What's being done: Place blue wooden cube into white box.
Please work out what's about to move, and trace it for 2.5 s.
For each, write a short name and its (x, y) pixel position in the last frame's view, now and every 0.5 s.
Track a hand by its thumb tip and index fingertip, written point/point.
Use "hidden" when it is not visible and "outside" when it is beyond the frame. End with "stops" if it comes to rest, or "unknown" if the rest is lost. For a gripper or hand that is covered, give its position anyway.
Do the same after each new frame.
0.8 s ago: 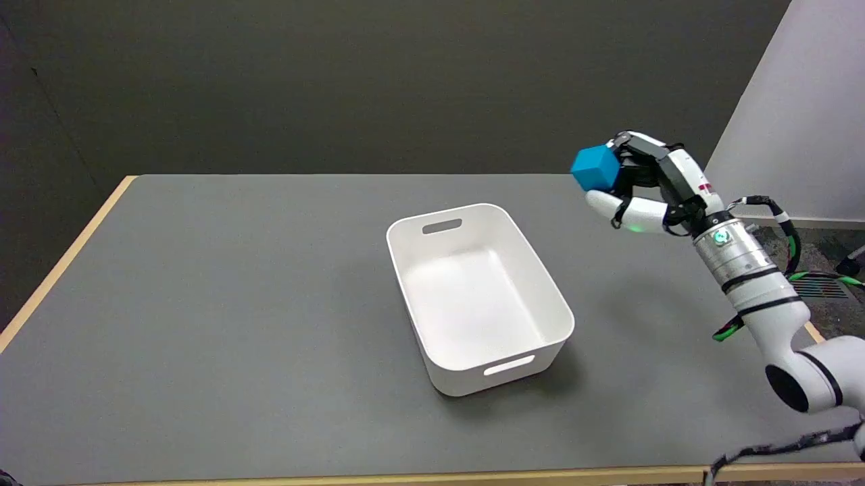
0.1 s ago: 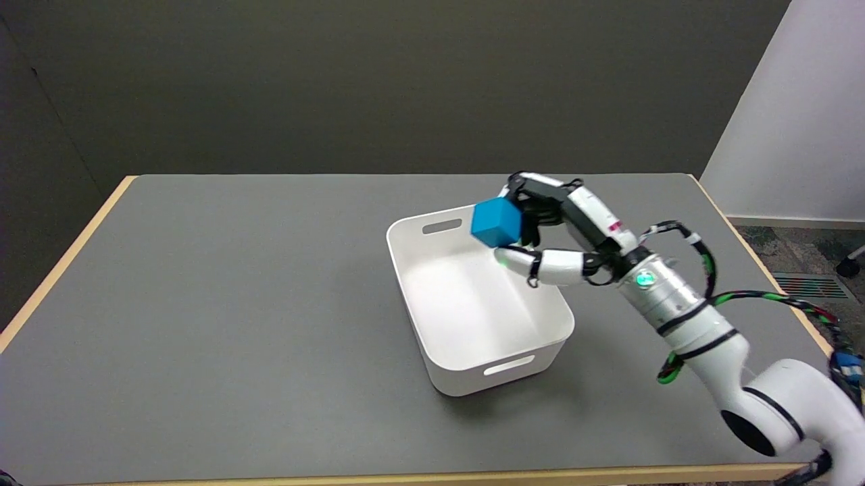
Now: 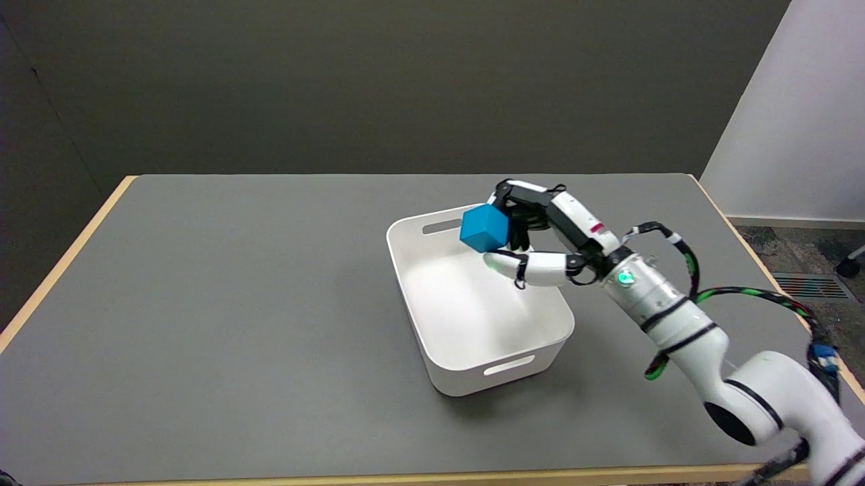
blue wooden cube: (484, 228) (471, 241) (454, 271) (438, 294) stops
five-fingered robot hand: (487, 257)/(492, 201) (482, 256)/(483, 205) (490, 248)/(481, 195) (499, 237)/(485, 180) (576, 185)/(570, 143) (676, 179)/(665, 158)

